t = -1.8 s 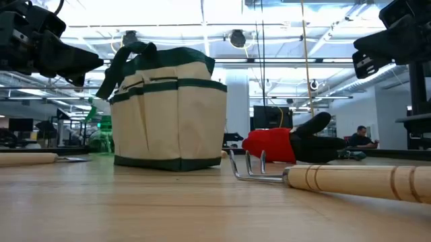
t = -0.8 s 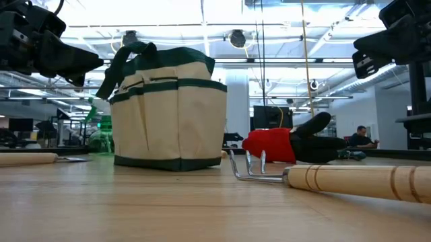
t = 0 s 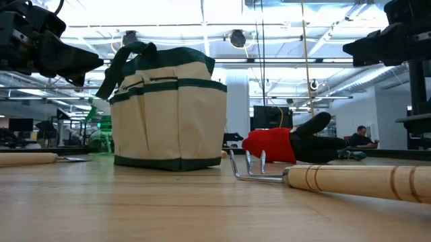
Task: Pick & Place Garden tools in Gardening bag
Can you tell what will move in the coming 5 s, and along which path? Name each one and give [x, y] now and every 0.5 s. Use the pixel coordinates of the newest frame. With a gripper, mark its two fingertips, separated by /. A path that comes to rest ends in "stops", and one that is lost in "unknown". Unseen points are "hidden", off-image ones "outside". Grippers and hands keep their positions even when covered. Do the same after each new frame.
robot's left gripper: [102, 62]/[97, 58] [103, 61]/[98, 57] outside [108, 13]/[111, 10] [132, 29]/[136, 30] [125, 64]/[129, 66] [125, 68]/[129, 70] [122, 71]/[128, 72] [121, 69]/[130, 73] [122, 86]/[128, 90] [112, 93]/[113, 96]
robot's right gripper: [345, 49]/[345, 49] [343, 51]/[343, 51] [334, 58]/[334, 58] [331, 62]/[331, 62] stops

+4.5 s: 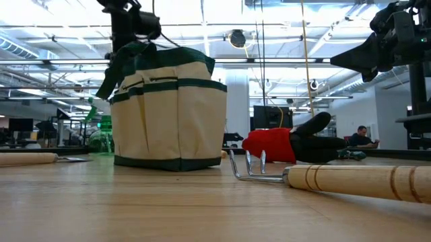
robot's left gripper: [122, 86]/[128, 90] [112, 93]/[113, 96] [106, 92]/[105, 94] [112, 92]/[112, 95] [113, 91]/[109, 94] [107, 96]/[104, 100] [105, 106]/[101, 110] [103, 108]/[100, 110] [102, 108]/[101, 109] [98, 98]/[97, 99] [126, 71]/[126, 70]

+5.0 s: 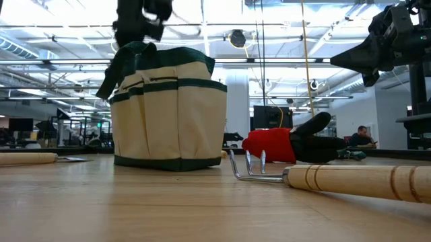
green spray bottle: hidden [173, 50] [182, 17] [177, 10] [159, 37] [148, 58] [136, 70] [123, 80] [125, 87] [126, 93] [126, 93]
beige and green gardening bag: [167, 110] [167, 110] [167, 110] [167, 110] [167, 110] [167, 110] [158, 109] [147, 109] stops
robot's left gripper: [126, 71]/[126, 70] [150, 30]/[150, 28] outside outside [123, 11]/[125, 5] [118, 36]/[119, 32] [117, 38]/[118, 33] [97, 56]/[97, 53] [99, 58]/[99, 55] [103, 63]/[104, 56] [107, 51]/[112, 35]

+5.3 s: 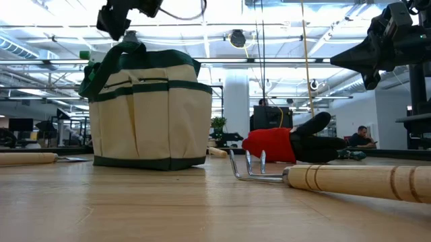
robot's left gripper: [109, 40]/[114, 23] [106, 31]/[110, 19] outside outside [107, 14]/outside [106, 31]/[96, 13] [97, 33]/[83, 14] [83, 36]/[66, 16] [78, 38]/[62, 18] stops
robot's right gripper: [330, 63]/[330, 63] [329, 47]/[329, 48] [329, 37]/[329, 37] [328, 40]/[328, 40] [324, 47]/[324, 47] [320, 43]/[319, 46] [307, 33]/[305, 40] [296, 37]/[293, 45] [294, 69]/[290, 78] [292, 102]/[288, 108] [283, 128]/[280, 129]

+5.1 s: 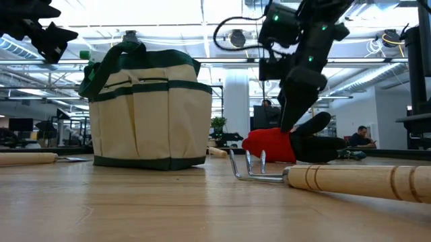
red and black gloves: [294, 143] [296, 145] [294, 132] [276, 91] [249, 49] [236, 25] [226, 6] [234, 2] [248, 1] hidden [267, 0]
robot's left gripper: [77, 36]/[59, 16] [77, 34]/[59, 14] [77, 34]/[58, 13] [77, 33]/[58, 12] [77, 27]/[57, 4] outside outside outside outside outside outside
robot's right gripper: [283, 133]/[281, 133] [293, 164]/[291, 162] [291, 152]/[291, 153] [272, 106]/[271, 107] [234, 54]/[234, 55] [212, 26]/[212, 25] [205, 8]/[205, 6] [209, 4]/[209, 0] outside outside outside

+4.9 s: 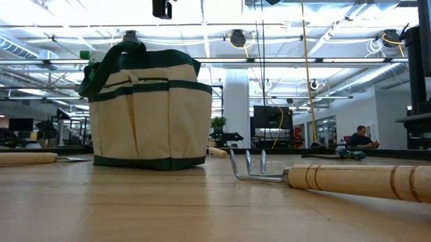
red and black gloves: [268, 0] [264, 0] [263, 0] [261, 0] [256, 0] [258, 0] [252, 0] [223, 1] [199, 3] hidden hidden
robot's left gripper: outside outside outside outside outside outside outside outside [186, 1]/outside outside outside

